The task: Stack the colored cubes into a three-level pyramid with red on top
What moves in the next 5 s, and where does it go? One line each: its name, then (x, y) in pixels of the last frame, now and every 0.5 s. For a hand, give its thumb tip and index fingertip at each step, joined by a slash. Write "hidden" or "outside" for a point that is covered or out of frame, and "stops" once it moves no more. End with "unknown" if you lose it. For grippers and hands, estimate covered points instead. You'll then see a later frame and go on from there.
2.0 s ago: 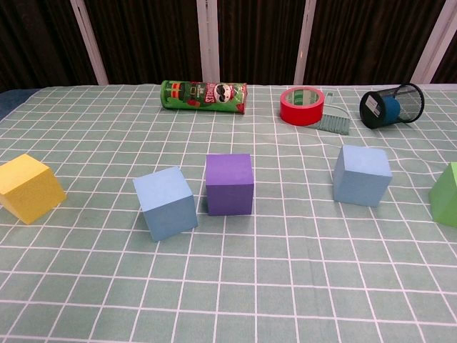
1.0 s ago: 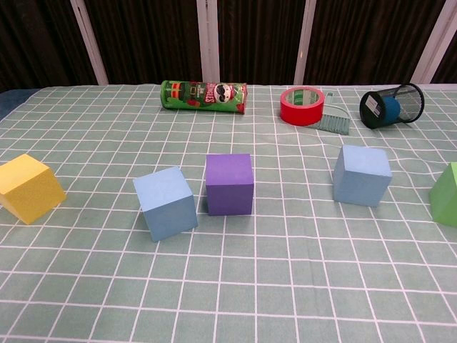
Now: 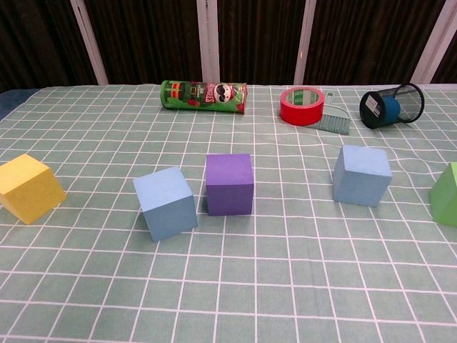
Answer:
light blue cube: (166, 204) (166, 204) (166, 204) (166, 204) (166, 204) (171, 192) (168, 186) (164, 183) (171, 183) (180, 186) (187, 184)
left robot hand: outside (32, 174)/(69, 91) (97, 198)/(134, 111) (139, 216)/(172, 128) (160, 224)/(189, 141) (172, 211)/(197, 133) (168, 204)/(191, 128) (156, 202)/(179, 126) (167, 198)/(188, 129) (176, 202)/(199, 131) (183, 199)/(205, 130)

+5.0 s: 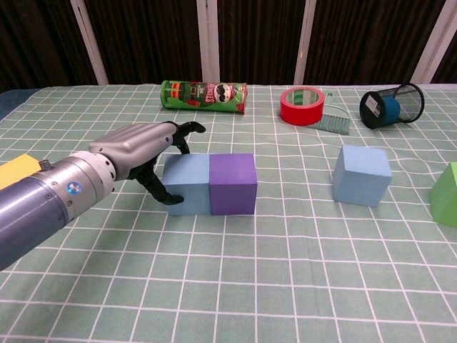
light blue cube: (187, 184) (194, 183) (204, 181) (207, 181) (208, 182) (210, 180) (206, 179) (213, 179) (216, 181) (218, 183) (222, 182)
purple cube: (233, 184) (241, 183) (250, 181) (254, 180) (255, 180) (256, 179) (256, 179) (261, 181) (263, 182) (264, 183) (268, 182)
left robot hand: (183, 199)/(205, 130) (192, 199)/(212, 129) (202, 196)/(222, 128) (204, 197)/(226, 129) (206, 197)/(227, 129) (206, 195)/(228, 127) (204, 193)/(225, 126) (210, 194)/(232, 127) (214, 197)/(233, 129) (215, 199)/(235, 130) (219, 198)/(239, 129)

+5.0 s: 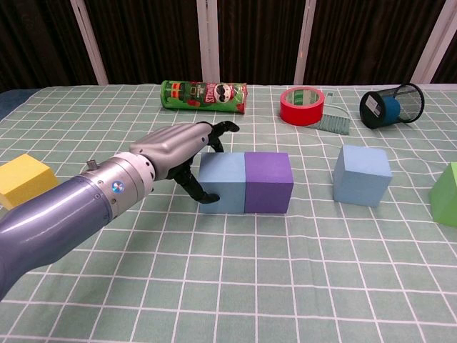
light blue cube: (361, 176) (361, 176) (361, 176) (361, 176) (361, 176) (361, 176) (361, 176) (363, 168) (360, 165) (354, 161) (352, 171)
left robot hand: (219, 198)/(239, 129) (214, 204)/(237, 132) (193, 156)/(212, 72) (97, 98)/(106, 10) (26, 70)/(31, 0) (18, 63)/(23, 0) (14, 63)/(19, 0) (15, 65)/(20, 0) (20, 68)/(24, 0) (23, 69)/(28, 0) (26, 69)/(30, 0)
right robot hand: outside outside outside outside outside (405, 179)/(376, 116) (375, 182)/(351, 124) (373, 172)/(356, 120) (370, 170)/(356, 117) (366, 167)/(351, 111) (364, 178)/(348, 118)

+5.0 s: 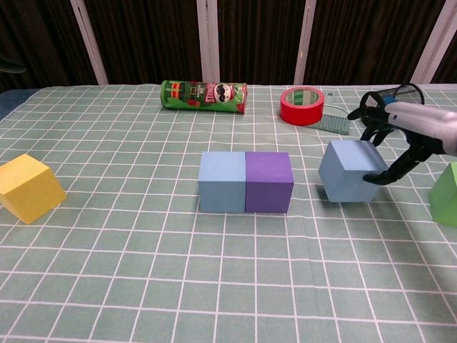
light blue cube: (352, 171) (336, 178) (328, 182) (325, 179) (324, 180) (321, 179) (315, 182) stops
left robot hand: (26, 69)/(30, 0) (22, 64)/(26, 0) (21, 60)/(26, 0) (21, 58)/(25, 0) (21, 58)/(25, 0) (20, 56)/(24, 0) stops
right robot hand: (364, 178)/(348, 118) (346, 186)/(328, 124) (336, 190)/(316, 128) (332, 187)/(316, 125) (329, 186)/(317, 127) (325, 185)/(316, 126) (319, 188)/(310, 129) (317, 189)/(308, 129) (316, 190)/(308, 130) (318, 192)/(309, 133) (321, 203)/(308, 141)

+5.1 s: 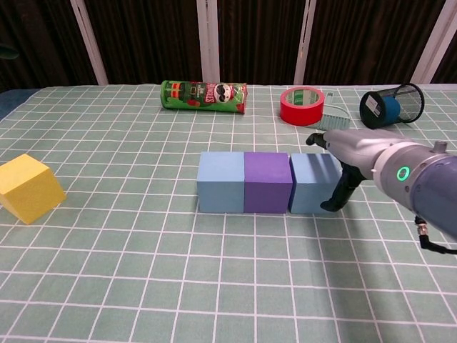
left robot hand: (19, 54)/(23, 0) (21, 54)/(25, 0) (21, 51)/(25, 0) (21, 51)/(25, 0) (19, 50)/(23, 0) (18, 49)/(22, 0) (18, 49)/(22, 0) (18, 50)/(23, 0) (19, 51)/(23, 0) (19, 53)/(23, 0) (24, 67)/(29, 0)
right robot hand: (321, 205)/(308, 143) (346, 196)/(331, 130) (361, 201)/(344, 135) (355, 211)/(338, 144) (349, 211)/(332, 144) (344, 213)/(327, 147) (340, 217)/(323, 150) (337, 220)/(320, 153) (336, 221)/(319, 153) (359, 210)/(339, 142) (425, 181)/(407, 111)

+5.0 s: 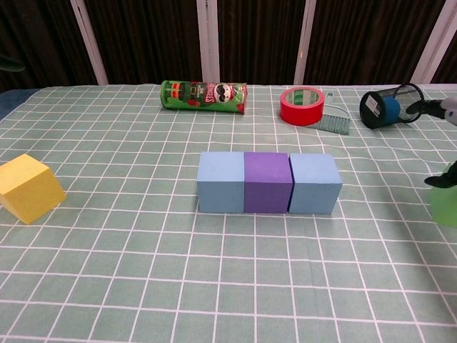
green cube: (455, 195) (455, 195) (455, 195) (453, 193) (447, 188) (414, 143) (366, 118) (303, 131) (311, 126) (302, 141) (297, 144)
left robot hand: (24, 67)/(29, 0) (23, 68)/(28, 0) (24, 68)/(29, 0) (25, 68)/(29, 0) (26, 70)/(30, 0) (23, 66)/(27, 0) (21, 64)/(26, 0) (17, 56)/(21, 0) (18, 55)/(22, 0) (16, 51)/(20, 0) (14, 49)/(19, 0)
right robot hand: (425, 181)/(407, 111) (453, 193)/(441, 127) (456, 198)/(455, 133) outside (456, 191)/(453, 130) (425, 147)/(412, 79) (374, 120)/(358, 56) (309, 132)/(287, 68) (313, 129)/(296, 64) (304, 142)/(292, 79) (298, 145)/(289, 83)

